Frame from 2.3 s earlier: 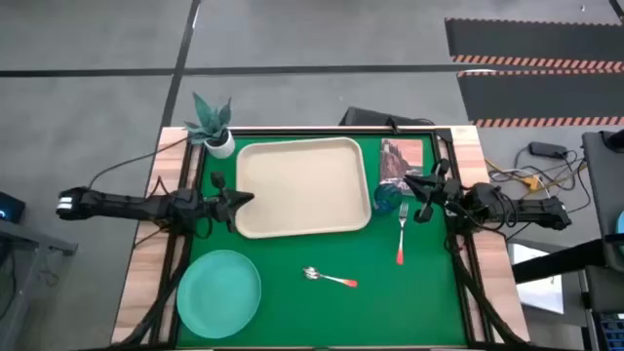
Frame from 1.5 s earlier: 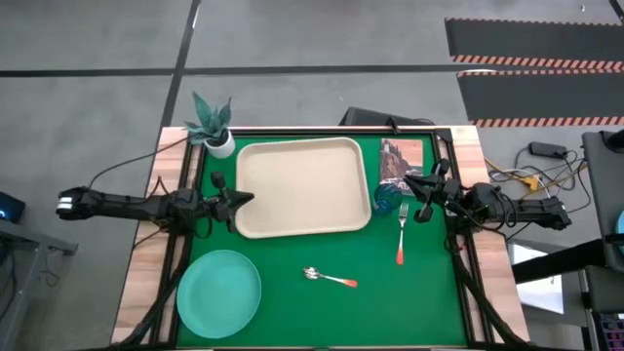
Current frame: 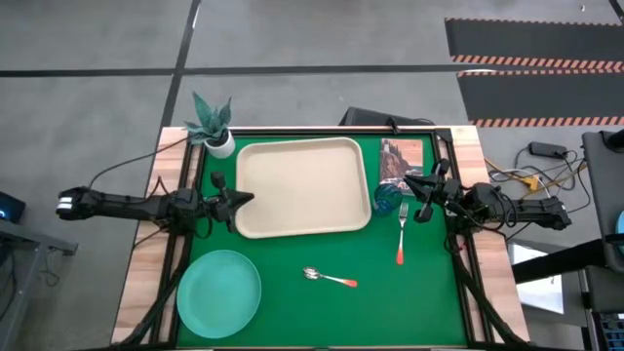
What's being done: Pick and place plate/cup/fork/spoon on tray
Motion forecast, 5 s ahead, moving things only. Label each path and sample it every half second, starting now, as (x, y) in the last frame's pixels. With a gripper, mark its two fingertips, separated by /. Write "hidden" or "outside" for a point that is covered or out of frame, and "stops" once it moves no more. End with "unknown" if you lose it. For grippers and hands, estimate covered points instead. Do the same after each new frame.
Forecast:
robot's left gripper: (254, 197)/(254, 198) (254, 197)/(254, 198) (254, 197)/(254, 198) (254, 197)/(254, 198) (254, 197)/(254, 198) (255, 197)/(255, 198) (254, 193)/(254, 194) (249, 186)/(249, 187) (243, 179)/(243, 180) stops
robot's right gripper: (397, 182)/(398, 180) (397, 182)/(398, 180) (397, 182)/(398, 180) (398, 182)/(398, 180) (399, 180)/(400, 178) (394, 172)/(394, 171) (387, 173)/(388, 172) (388, 171)/(389, 170) (385, 175)/(385, 174) (379, 177)/(380, 175) (375, 176)/(375, 175)

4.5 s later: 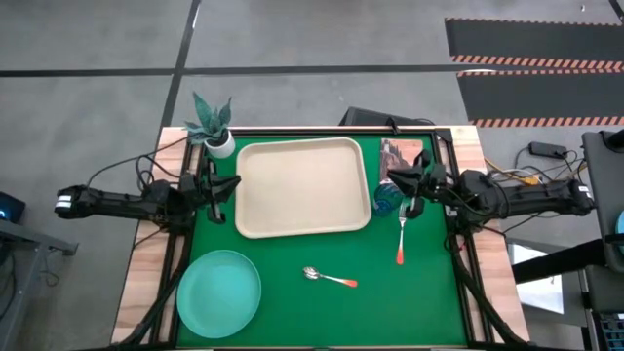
robot's right gripper: (379, 177)/(380, 175) (375, 176)/(375, 175) (356, 183)/(356, 182) (384, 189)/(385, 188) (379, 200)/(383, 196) (375, 205)/(383, 197) (373, 211)/(381, 202) (375, 209)/(378, 205) (377, 207)/(377, 207) (375, 196)/(375, 195) (360, 177)/(360, 177)

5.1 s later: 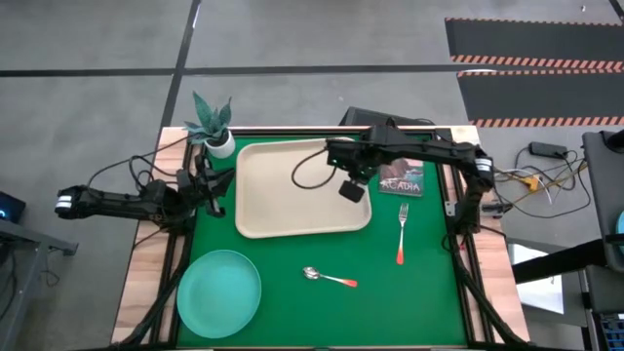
robot's left gripper: (238, 171)/(239, 172) (238, 171)/(238, 172) (238, 171)/(238, 172) (238, 171)/(238, 172) (238, 171)/(238, 172) (238, 171)/(238, 171) (238, 171)/(239, 172) (238, 171)/(238, 172) (238, 171)/(238, 172) (252, 177)/(252, 178) (272, 193)/(272, 194)
robot's right gripper: (359, 175)/(359, 175) (346, 167)/(346, 166) (338, 158)/(338, 158) (337, 154)/(337, 154) (333, 157)/(334, 155) (334, 154)/(337, 148) (341, 167)/(341, 166) (339, 159)/(339, 159) (334, 161)/(334, 161) (318, 192)/(318, 192) (334, 196)/(334, 196)

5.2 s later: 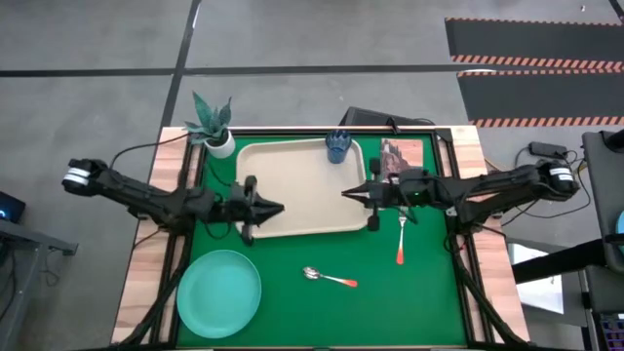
robot's left gripper: (283, 207)/(283, 208) (294, 238)/(294, 239) (283, 295)/(283, 295) (251, 327)/(251, 327) (249, 322)/(253, 325) (247, 319)/(256, 326) (246, 316)/(252, 321) (249, 314)/(254, 318) (249, 310)/(256, 315) (253, 312)/(254, 313) (250, 316)/(251, 316)
robot's right gripper: (342, 193)/(342, 193) (356, 192)/(356, 192) stops

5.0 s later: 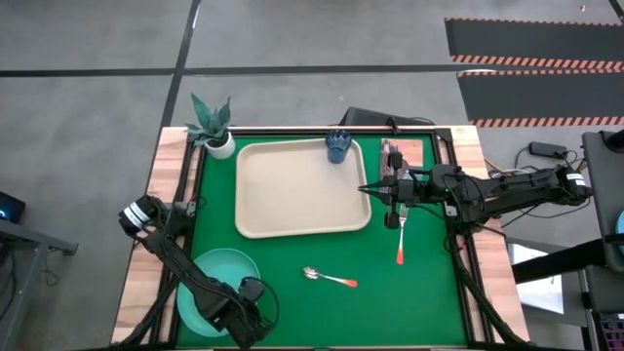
teal plate: (218, 292) (240, 284) (250, 284) (266, 270) (275, 238) (282, 206) (281, 196) (279, 191) (282, 189) (286, 186) (276, 179)
robot's left gripper: (250, 316)/(251, 316) (258, 322)/(258, 322) (263, 323)/(263, 323) (272, 311)/(272, 311) (289, 274)/(289, 274) (283, 244)/(283, 244) (279, 231)/(279, 231) (278, 228)/(278, 228) (281, 226)/(281, 226) (282, 223)/(282, 223) (279, 213)/(279, 213)

